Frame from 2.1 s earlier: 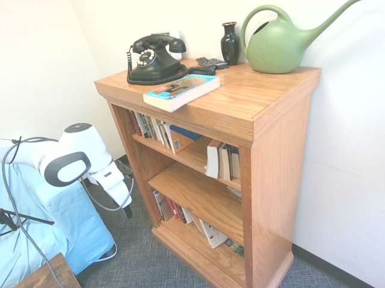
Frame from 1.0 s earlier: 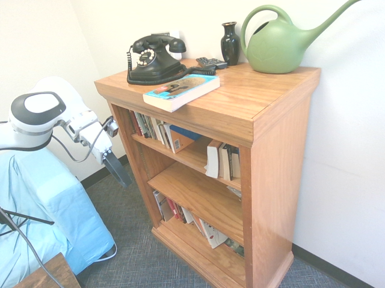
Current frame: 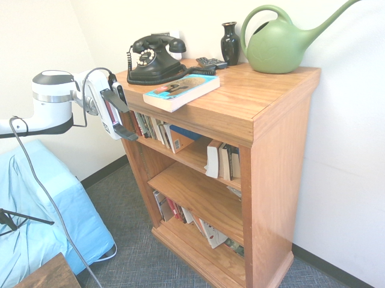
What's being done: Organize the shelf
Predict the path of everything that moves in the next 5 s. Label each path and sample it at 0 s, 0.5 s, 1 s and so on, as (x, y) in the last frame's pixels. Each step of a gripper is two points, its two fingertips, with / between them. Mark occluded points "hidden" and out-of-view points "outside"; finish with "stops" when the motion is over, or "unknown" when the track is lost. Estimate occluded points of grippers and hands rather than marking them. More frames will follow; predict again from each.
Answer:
blue and gold paperback book: (182, 91) (182, 91) (182, 91) (182, 91) (182, 91) (183, 91) (185, 91) (184, 88) (184, 85) (170, 91) (143, 106)
gripper: (125, 113)/(134, 138) (134, 99)/(142, 124) (144, 93)/(151, 118) (150, 91)/(156, 116) (157, 88)/(163, 113) (160, 86)/(165, 111) (164, 94)/(167, 109) (166, 100)/(168, 107) (168, 97)/(169, 102) (152, 107)/(153, 111) (123, 132)/(125, 135)

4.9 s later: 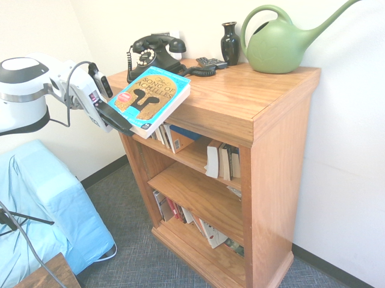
blue and gold paperback book: (150, 102) (123, 122) (122, 141) (132, 148) (138, 154) (145, 163) (152, 163) (159, 157) (166, 155) (169, 147) (175, 148)
gripper: (130, 126)/(131, 129) (102, 155)/(104, 157) (106, 175)/(107, 176) (120, 180)/(120, 180) (128, 186)/(128, 186) (136, 194)/(136, 194) (145, 193)/(144, 193) (155, 187)/(153, 186) (160, 185)/(158, 184) (158, 169)/(156, 168) (165, 173)/(163, 172)

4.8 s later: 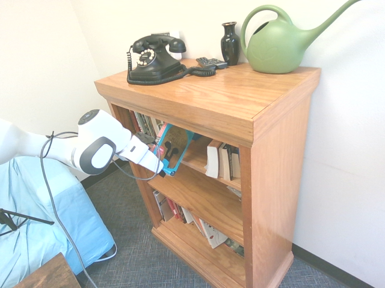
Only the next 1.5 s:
blue and gold paperback book: (173, 148) (177, 147) (182, 144) (188, 140)
gripper: (162, 173)/(160, 172) (167, 171)/(165, 170) (172, 166)/(170, 165) (174, 158)/(172, 156)

